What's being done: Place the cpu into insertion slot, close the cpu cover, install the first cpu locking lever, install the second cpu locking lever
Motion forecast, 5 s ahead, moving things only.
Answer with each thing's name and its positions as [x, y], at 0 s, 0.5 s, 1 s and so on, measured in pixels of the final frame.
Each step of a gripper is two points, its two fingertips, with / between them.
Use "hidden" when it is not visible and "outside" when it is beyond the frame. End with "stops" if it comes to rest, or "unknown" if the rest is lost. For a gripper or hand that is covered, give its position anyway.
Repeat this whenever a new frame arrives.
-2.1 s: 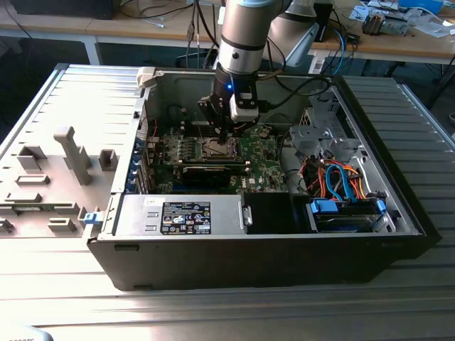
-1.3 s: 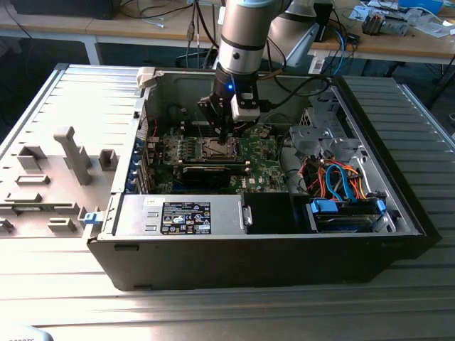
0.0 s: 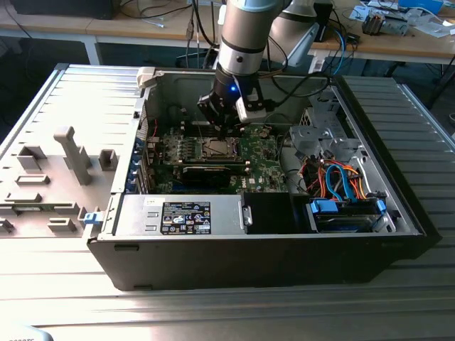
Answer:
gripper: [222, 138]/[222, 138] [222, 138]/[222, 138] [222, 139]/[222, 138] [222, 139]/[222, 139] [222, 139]/[222, 139] [222, 139]/[222, 139] [222, 139]/[222, 139] [228, 139]/[228, 139] [232, 139]/[231, 139] [232, 138]/[232, 138] [231, 135]/[230, 135]

